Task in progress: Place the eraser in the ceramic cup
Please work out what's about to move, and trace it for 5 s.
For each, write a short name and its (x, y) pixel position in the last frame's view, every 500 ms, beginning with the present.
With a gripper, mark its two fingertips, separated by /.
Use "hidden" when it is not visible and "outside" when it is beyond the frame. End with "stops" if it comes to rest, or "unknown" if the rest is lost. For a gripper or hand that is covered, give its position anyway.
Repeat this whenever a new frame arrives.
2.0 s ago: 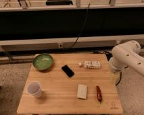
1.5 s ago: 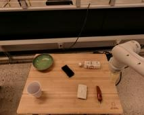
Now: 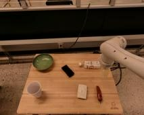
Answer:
robot's right gripper: (104, 78)/(99, 62) (97, 74)/(91, 60) (90, 71)/(83, 58) (84, 70)/(76, 57) (80, 69)/(71, 58) (77, 70)/(68, 59) (76, 71)/(66, 62) (75, 72)/(64, 64) (74, 73)/(63, 66) (74, 73)/(62, 67) (74, 73)/(62, 69)

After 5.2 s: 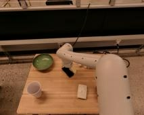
black eraser: (68, 71) (68, 71) (66, 72) (65, 73) (64, 73) (64, 73) (66, 74) (65, 73) (64, 73) (63, 72) (60, 71)
robot's right gripper: (74, 74)/(62, 69) (74, 74)/(62, 70) (74, 74)/(62, 70) (73, 75)/(61, 70) (73, 75)/(61, 70) (72, 75)/(60, 70) (71, 75)/(59, 70) (70, 74)/(60, 71) (66, 73)/(63, 72) (64, 70)/(63, 70) (61, 69)/(60, 68)

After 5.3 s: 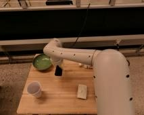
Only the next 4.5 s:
black eraser: (59, 70) (55, 72) (50, 75) (46, 77) (42, 80) (38, 83) (33, 84) (33, 84) (34, 85) (35, 88)
robot's right gripper: (60, 69)/(59, 69) (56, 69)/(55, 69) (51, 72)/(50, 72) (46, 75)/(45, 75) (42, 78)/(41, 78) (37, 80)/(36, 81) (33, 81)/(32, 82) (38, 80)/(28, 82) (40, 79)/(25, 82) (41, 79)/(24, 82)

